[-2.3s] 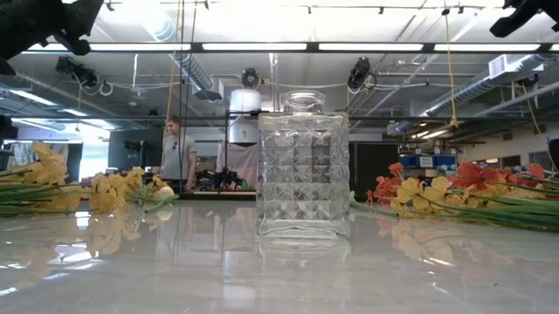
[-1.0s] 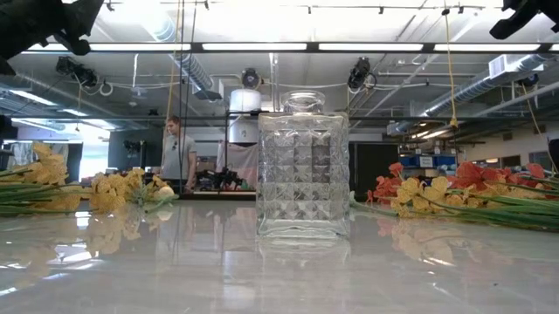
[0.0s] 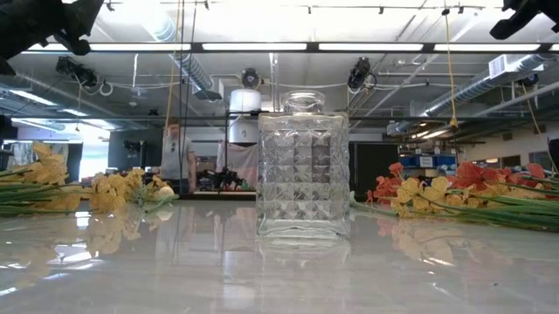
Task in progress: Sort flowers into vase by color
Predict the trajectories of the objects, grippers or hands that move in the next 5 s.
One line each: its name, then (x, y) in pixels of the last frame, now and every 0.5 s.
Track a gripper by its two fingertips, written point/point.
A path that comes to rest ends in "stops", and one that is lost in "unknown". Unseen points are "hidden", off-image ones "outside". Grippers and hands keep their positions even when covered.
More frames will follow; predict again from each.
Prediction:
robot's right gripper: outside outside outside outside outside outside/(344, 2) (344, 54)/(353, 62) (380, 104)/(393, 110) (429, 146)/(447, 153) (479, 161)/(503, 164) (494, 178)/(520, 177)

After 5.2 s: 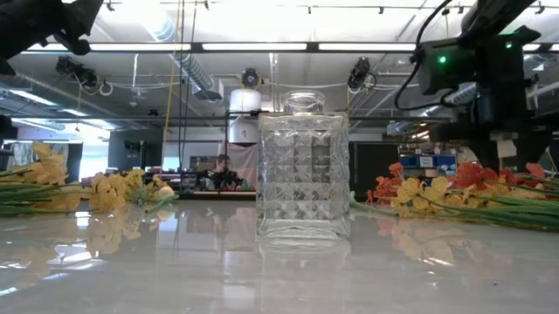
red flower bunch: (500, 181) (499, 181) (489, 176) (446, 144) (397, 88) (348, 33) (317, 23) (297, 43) (294, 50) (288, 60) (284, 69)
robot's right gripper: (498, 187)/(525, 186) (485, 207)/(512, 206) (500, 206)/(502, 206) (458, 143)/(460, 144) (376, 45)/(377, 47) outside/(339, 2) (303, 32)/(304, 34) (288, 64)/(289, 65) (288, 70)/(289, 72) (281, 81)/(282, 82) (277, 90)/(278, 91)

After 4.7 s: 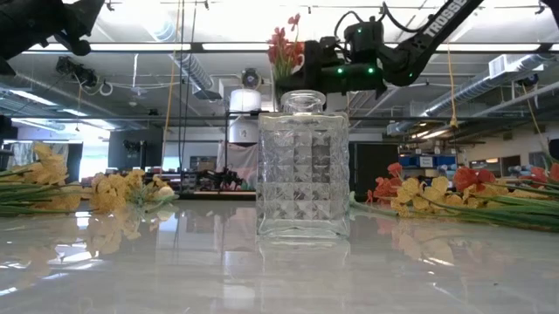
red flower bunch: (285, 66) (283, 71) (280, 78) (278, 85) (263, 93) (258, 93) stops
robot's right gripper: (277, 84)/(278, 85) (277, 90)/(278, 91) (277, 94)/(279, 98) (277, 99)/(279, 106) (285, 99)/(288, 111) (308, 87)/(312, 101) (333, 59)/(337, 77) (346, 25)/(349, 50) outside/(352, 32) outside/(351, 1) outside

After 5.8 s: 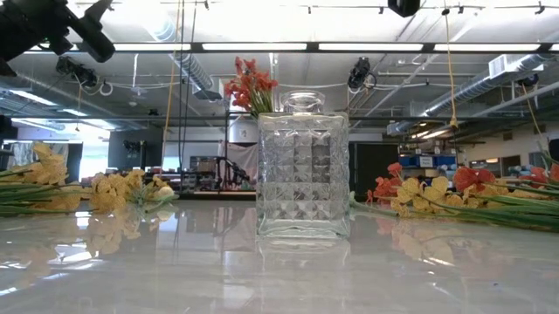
robot's left gripper: outside (131, 12)/outside (144, 69)/(147, 43) (149, 100)/(163, 82) (135, 136)/(157, 125) (124, 152)/(147, 145) (122, 175)/(146, 171) (123, 190)/(147, 187) (120, 199)/(145, 198) (126, 201)/(140, 200) (129, 202)/(130, 202)

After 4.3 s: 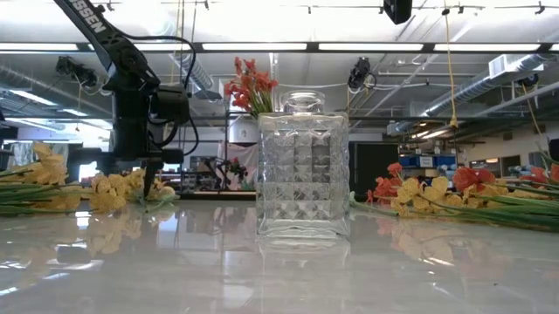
yellow flower bunch: (133, 188) (136, 188) (140, 183) (155, 151) (165, 112) (180, 46) (190, 6) (211, 3) (246, 8) (273, 16) (286, 24)
robot's left gripper: (122, 201)/(144, 200) (132, 202)/(136, 202) (137, 188)/(138, 188) (151, 149)/(151, 149) (164, 113)/(165, 113) (188, 48)/(188, 47) outside outside outside (278, 8)/(278, 7) (291, 19)/(291, 19)
robot's right gripper: outside outside outside outside/(340, 1) outside/(340, 1) outside/(337, 6) outside/(331, 16) outside/(332, 14) outside outside outside

